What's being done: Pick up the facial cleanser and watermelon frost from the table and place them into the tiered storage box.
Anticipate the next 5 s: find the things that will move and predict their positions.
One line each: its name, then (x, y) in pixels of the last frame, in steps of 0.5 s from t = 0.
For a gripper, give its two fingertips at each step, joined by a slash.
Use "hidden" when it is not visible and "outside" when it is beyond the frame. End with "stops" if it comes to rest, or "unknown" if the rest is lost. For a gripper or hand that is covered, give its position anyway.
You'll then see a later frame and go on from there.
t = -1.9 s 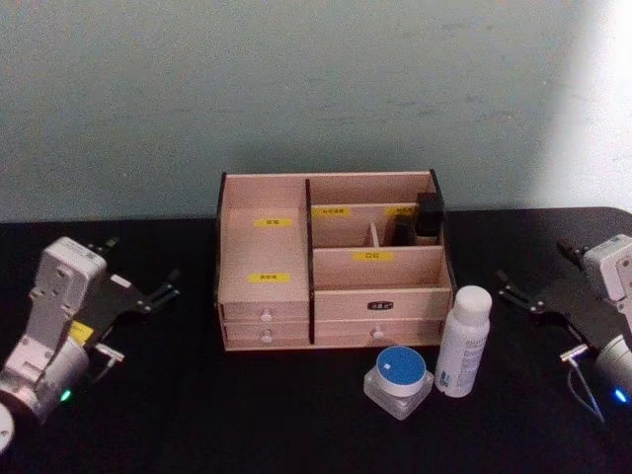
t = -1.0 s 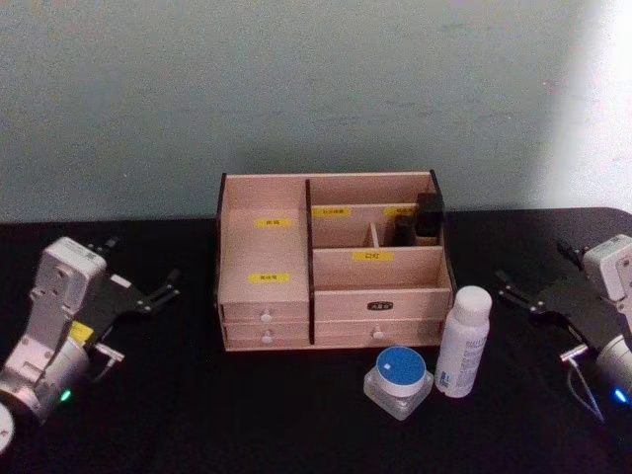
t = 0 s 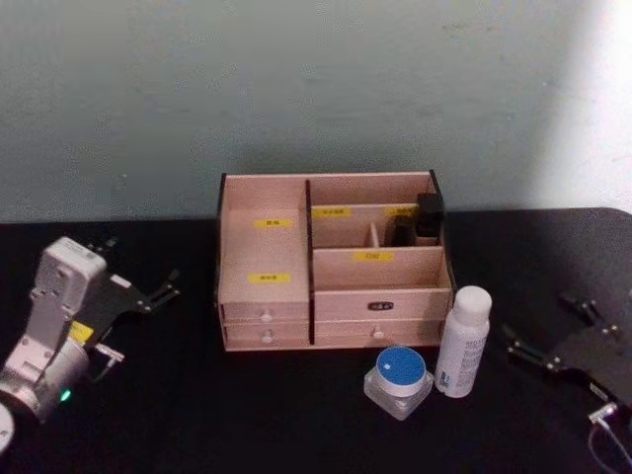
white spray bottle: (463, 342) (463, 342) (463, 342) (463, 342) (463, 342) (463, 342) (460, 344) (469, 334) (473, 280) (447, 223) (411, 189)
robot's right gripper: (508, 325)/(565, 293) (487, 360)/(538, 323) (454, 355)/(502, 320) (442, 341)/(490, 309) (437, 343)/(483, 310) (439, 341)/(481, 311) (446, 334)/(474, 315) (452, 331)/(480, 311) (465, 280)/(495, 260) (438, 212)/(467, 193) (401, 178)/(428, 161)

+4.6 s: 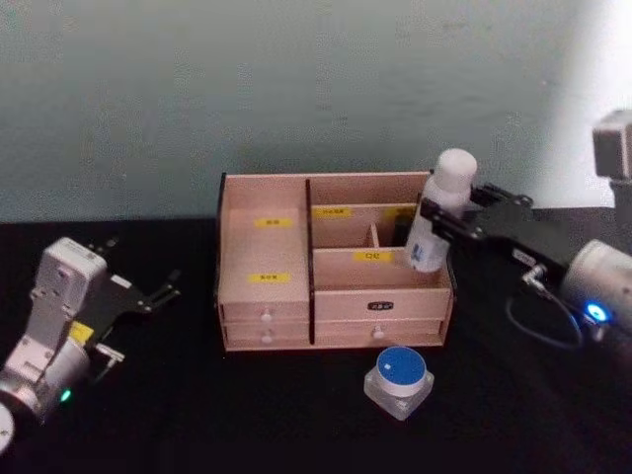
white spray bottle: (440, 211) (405, 187) (378, 181) (365, 185) (356, 191) (355, 205) (355, 214) (355, 217) stops
robot's right gripper: (430, 202)/(459, 183) (395, 176)/(421, 159) (366, 166)/(392, 152) (353, 172)/(379, 157) (344, 178)/(368, 163) (341, 193)/(366, 178) (342, 204)/(366, 189) (342, 207)/(367, 192) (336, 212)/(375, 188) (335, 211)/(376, 185) (351, 210)/(393, 180)

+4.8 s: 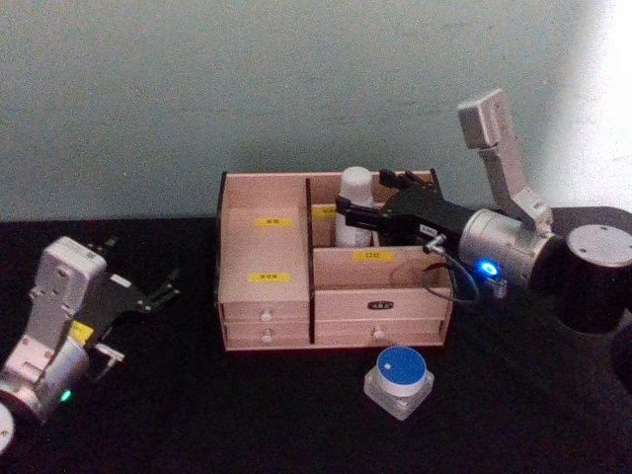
robot's right gripper: (341, 199)/(384, 172) (373, 256)/(413, 221) (389, 330)/(426, 291) (385, 369)/(420, 328) (380, 380)/(414, 337) (379, 385)/(412, 340) (380, 389)/(412, 343) (383, 391)/(416, 345) (384, 388)/(414, 346) (387, 383)/(410, 350) (386, 375)/(410, 343)

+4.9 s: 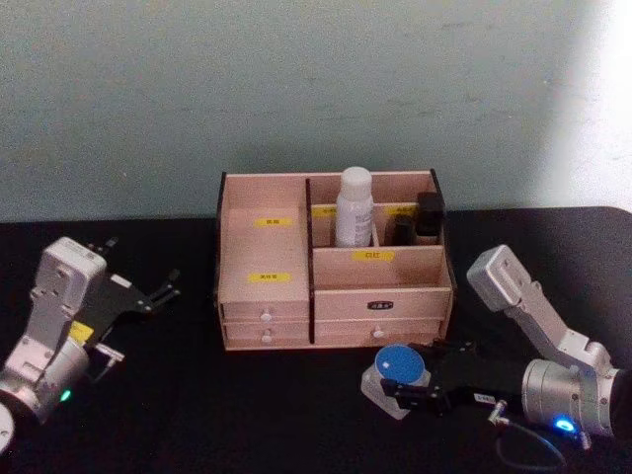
clear jar with blue lid: (396, 381) (387, 341) (358, 275) (321, 226) (298, 213) (285, 222) (273, 231) (270, 236) (273, 239) stops
robot's right gripper: (387, 380)/(410, 348) (380, 343)/(404, 309) (353, 269)/(378, 235) (316, 221)/(341, 190) (270, 198)/(295, 169) (256, 210)/(280, 182) (256, 226)/(280, 200) (259, 230)/(283, 205) (261, 235)/(285, 210) (260, 237)/(287, 209) (257, 241)/(291, 206)

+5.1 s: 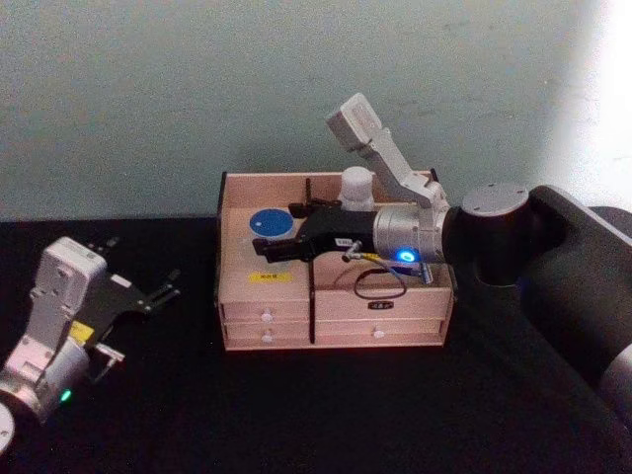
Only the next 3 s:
robot's right gripper: (257, 241)/(291, 206) (256, 243)/(290, 208) (254, 216)/(290, 180) (307, 165)/(350, 133) (393, 155)/(444, 131) (445, 176)/(501, 155) (469, 181)/(529, 164)

